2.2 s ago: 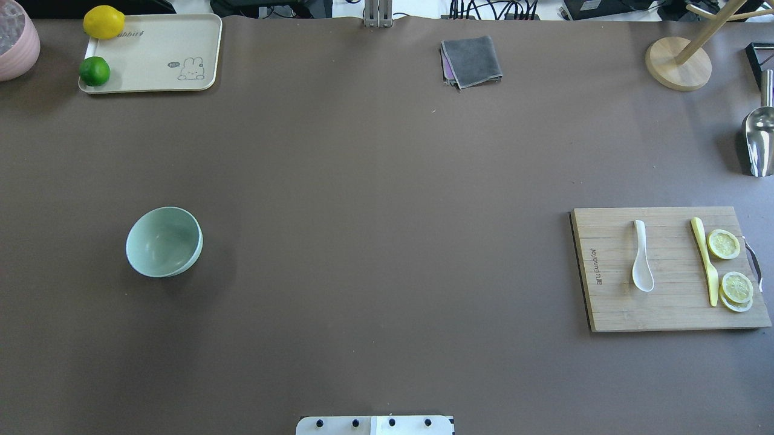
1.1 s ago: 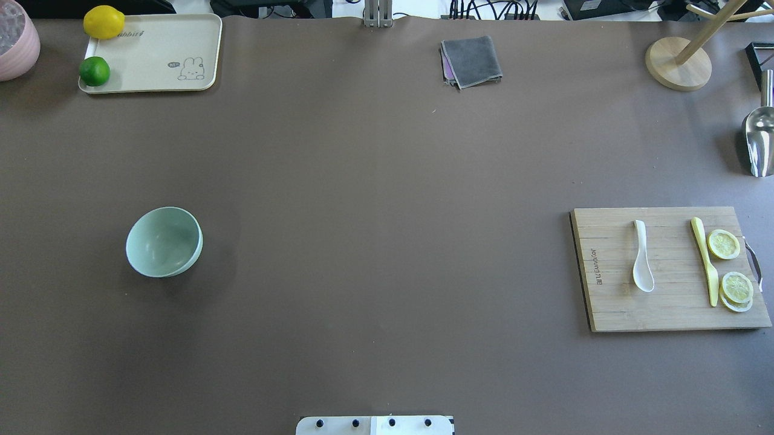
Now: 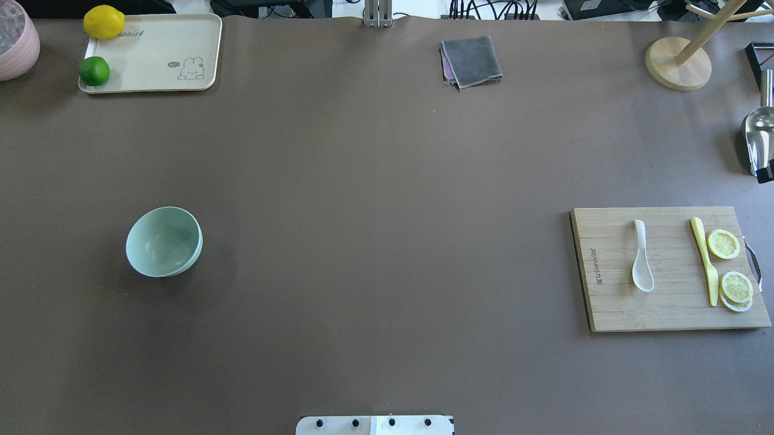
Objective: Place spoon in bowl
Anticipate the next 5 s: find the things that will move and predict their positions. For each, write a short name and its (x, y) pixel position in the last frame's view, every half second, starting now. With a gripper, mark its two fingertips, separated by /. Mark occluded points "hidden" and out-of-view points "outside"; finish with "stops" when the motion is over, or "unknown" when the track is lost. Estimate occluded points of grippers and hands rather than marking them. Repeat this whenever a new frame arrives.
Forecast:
light green bowl: (164, 242) (164, 242) (164, 242) (174, 237) (221, 223) (321, 213) (369, 220) (378, 222) stops
robot's left gripper: outside (65, 194)/(103, 198) (115, 225)/(148, 230) (143, 238)/(148, 238) (193, 214)/(194, 214) (310, 215)/(312, 215) (343, 221)/(345, 220) (294, 204)/(329, 201) (120, 153)/(164, 158) outside outside
robot's right gripper: (738, 180)/outside (711, 188)/(760, 186) (709, 188)/(758, 186) (708, 187)/(757, 185) (708, 187)/(757, 185) (708, 187)/(757, 185) (708, 187)/(757, 185) (706, 189)/(755, 187) (696, 195)/(745, 194) (661, 213)/(710, 215) (628, 230)/(669, 235)

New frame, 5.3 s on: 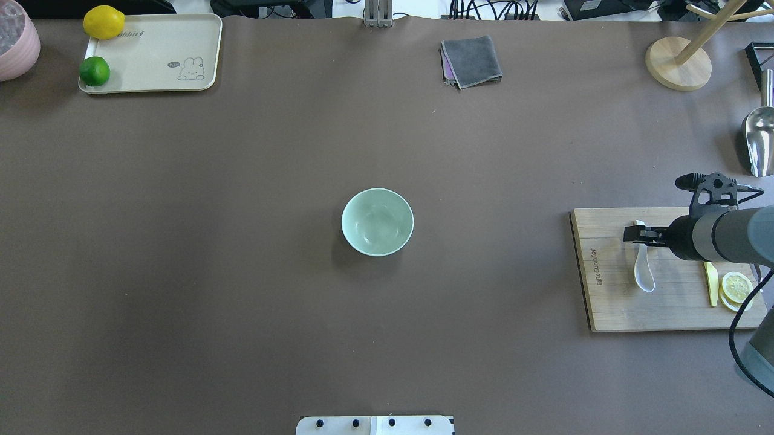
white ceramic spoon: (642, 260) (640, 258) (631, 254) (561, 247) (447, 239) (385, 232) (382, 225) (389, 217) stops
robot's right gripper: (622, 235)/(657, 240) (622, 238)/(644, 242) (624, 235)/(631, 237) (568, 215)/(575, 217) (451, 211)/(458, 214) (384, 204)/(391, 209) (375, 197)/(387, 205) (359, 186)/(400, 210) (400, 166)/(446, 182) (541, 136)/(592, 137) (727, 149)/outside

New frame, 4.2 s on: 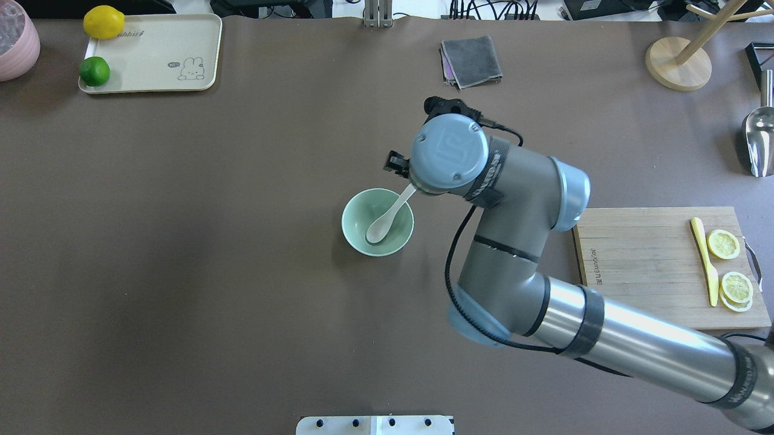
robot's right gripper: (453, 152)/(501, 161) (617, 135)/(668, 130) outside outside outside stops

